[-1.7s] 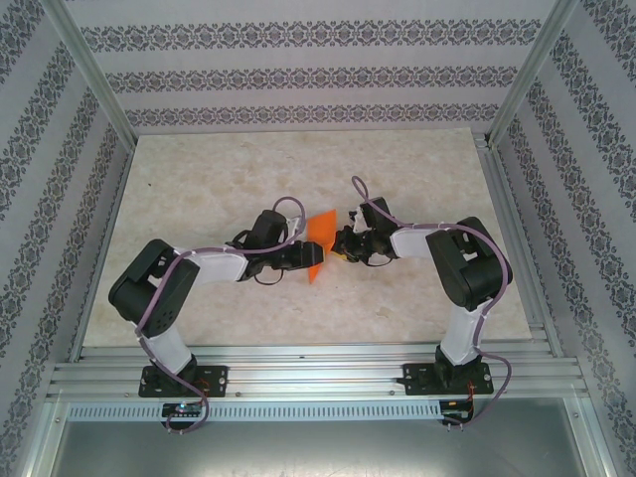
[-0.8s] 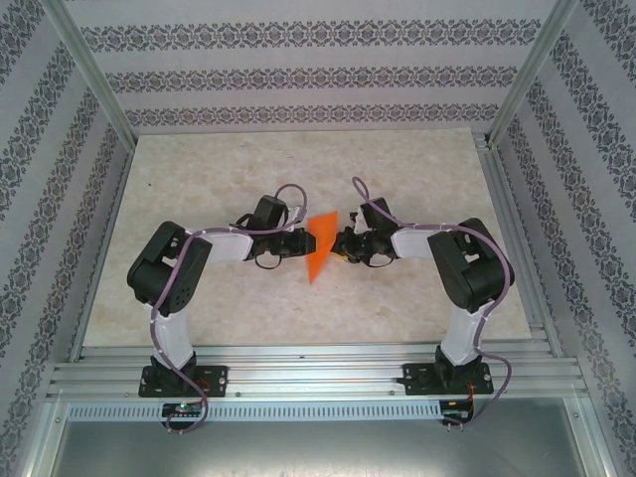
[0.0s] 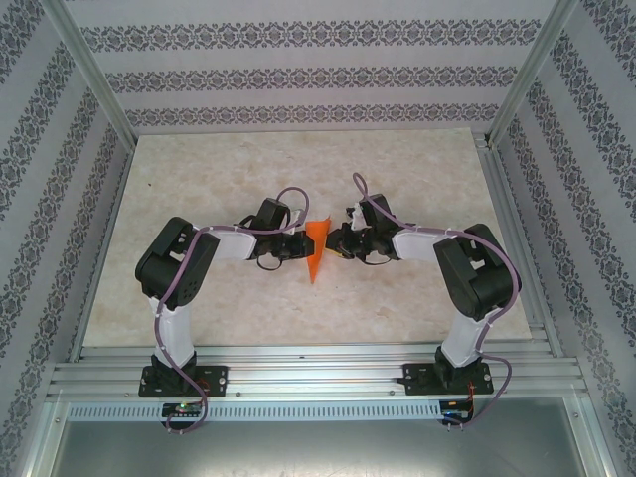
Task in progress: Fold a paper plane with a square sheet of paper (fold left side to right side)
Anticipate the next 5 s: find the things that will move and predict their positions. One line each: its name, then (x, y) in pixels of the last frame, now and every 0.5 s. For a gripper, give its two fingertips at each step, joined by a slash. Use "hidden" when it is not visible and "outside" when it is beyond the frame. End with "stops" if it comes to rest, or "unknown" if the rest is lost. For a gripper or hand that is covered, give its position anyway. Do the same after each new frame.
robot's left gripper: (313, 252)/(315, 251) (313, 252)/(314, 252) (312, 251)/(315, 251) (303, 244)/(311, 244) (302, 262)/(316, 266) (303, 263)/(319, 269) (305, 266)/(313, 270) (311, 268)/(314, 270) stops

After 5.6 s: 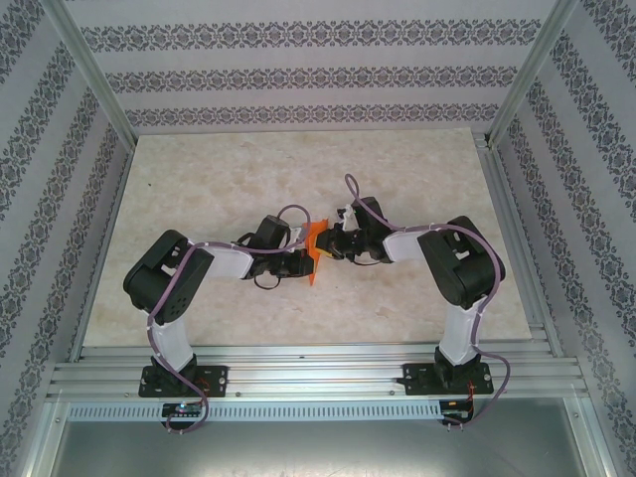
robot's left gripper: (314, 270)/(314, 270) (314, 270)/(315, 270) (313, 270)/(317, 269) (294, 258)/(300, 256) (301, 242)/(306, 240) (302, 248)/(307, 246) (306, 245)/(307, 244) stops
robot's right gripper: (312, 247)/(315, 249) (312, 248)/(314, 250) (312, 249)/(314, 251) (312, 250)/(314, 251) (312, 250)/(314, 251) (312, 250)/(314, 251) (312, 250)/(314, 252) (314, 247)/(317, 249) (302, 257)/(305, 259) (304, 266)/(307, 268) (306, 271)/(309, 272)

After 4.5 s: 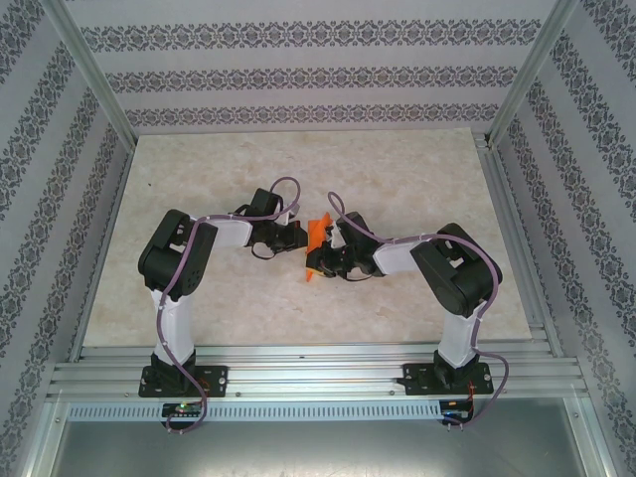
robot's left gripper: (308, 244)/(308, 244) (308, 244)/(309, 244) (308, 244)/(309, 244) (308, 244)/(309, 244) (309, 244)/(309, 244) (309, 244)/(309, 244) (307, 244)/(311, 243) (311, 248)/(313, 247) (320, 258)/(321, 258) (318, 268)/(319, 268) (318, 269)/(318, 269)
robot's right gripper: (305, 267)/(308, 269) (305, 271)/(309, 272) (305, 276)/(308, 277) (304, 286)/(307, 287) (321, 254)/(324, 256) (312, 241)/(315, 243) (316, 246)/(319, 247) (316, 246)/(319, 248) (316, 246)/(319, 248) (316, 246)/(319, 247) (320, 234)/(324, 235)

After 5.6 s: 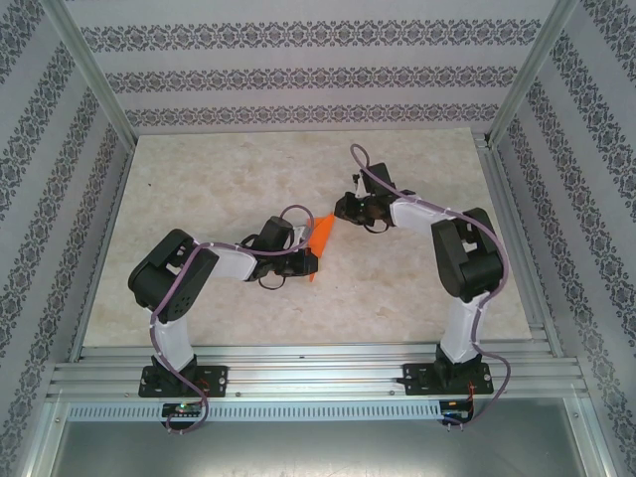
orange folded paper: (318, 240) (319, 238) (320, 237) (323, 229) (327, 224) (325, 234) (324, 234) (324, 234) (327, 232) (338, 224) (342, 223)
robot's left gripper: (318, 269)/(319, 269) (318, 269)/(319, 269) (317, 276)/(319, 276) (317, 285)/(319, 285) (312, 292)/(314, 292) (327, 271)/(328, 271) (321, 268)/(322, 268) (321, 269)/(321, 269) (321, 269)/(321, 269) (320, 269)/(321, 269) (298, 253)/(307, 253)
robot's right gripper: (335, 213)/(339, 215) (315, 243)/(319, 245) (318, 242)/(321, 244) (323, 228)/(327, 230) (328, 222)/(331, 223) (323, 237)/(327, 239) (323, 237)/(326, 239) (325, 222)/(329, 224) (329, 221)/(333, 223) (347, 209)/(351, 211) (349, 202)/(362, 206)

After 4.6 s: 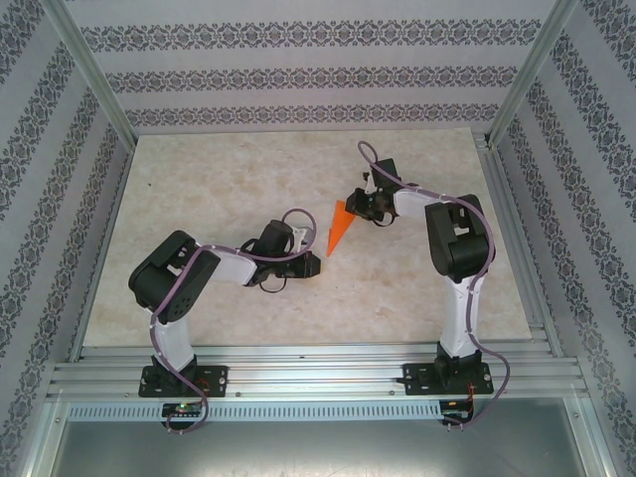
orange folded paper: (341, 223) (342, 224) (339, 225) (334, 238) (331, 246) (331, 246) (331, 246) (338, 237) (349, 222) (360, 197) (358, 189)
robot's left gripper: (320, 269)/(321, 269) (290, 238)/(301, 237) (275, 232)/(288, 230) (263, 225)/(278, 223) (259, 228)/(276, 226) (243, 236)/(269, 234) (241, 237)/(268, 235) stops
robot's right gripper: (347, 209)/(351, 211) (343, 200)/(361, 204) (341, 227)/(354, 228) (336, 227)/(336, 227) (348, 245)/(359, 246) (322, 262)/(342, 257) (318, 266)/(337, 260) (327, 263)/(337, 260) (337, 259)/(337, 259) (363, 205)/(363, 205) (359, 197)/(362, 196)

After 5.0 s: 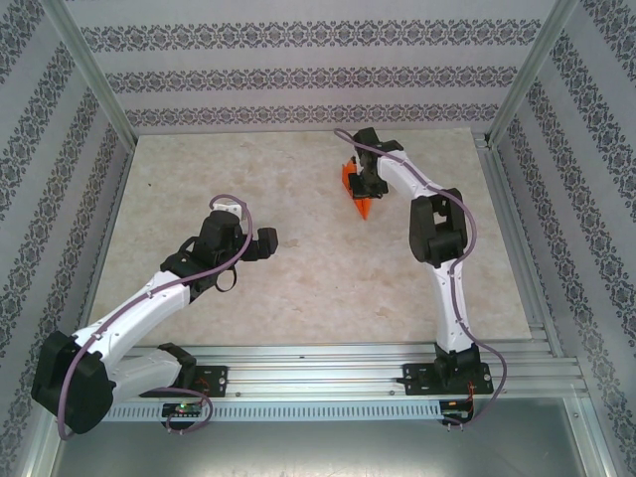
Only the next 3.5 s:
robot's left gripper: (237, 237)/(271, 235) (237, 237)/(271, 235) (237, 238)/(270, 236) (229, 238)/(264, 235) (174, 230)/(210, 214) (155, 236)/(191, 221) (176, 227)/(212, 222) (184, 223)/(218, 221)
robot's right gripper: (359, 197)/(362, 197) (358, 199)/(365, 199) (356, 201)/(365, 200) (355, 181)/(372, 178) (404, 211)/(436, 213) (431, 219)/(463, 229) (423, 209)/(457, 214) (425, 210)/(459, 215)

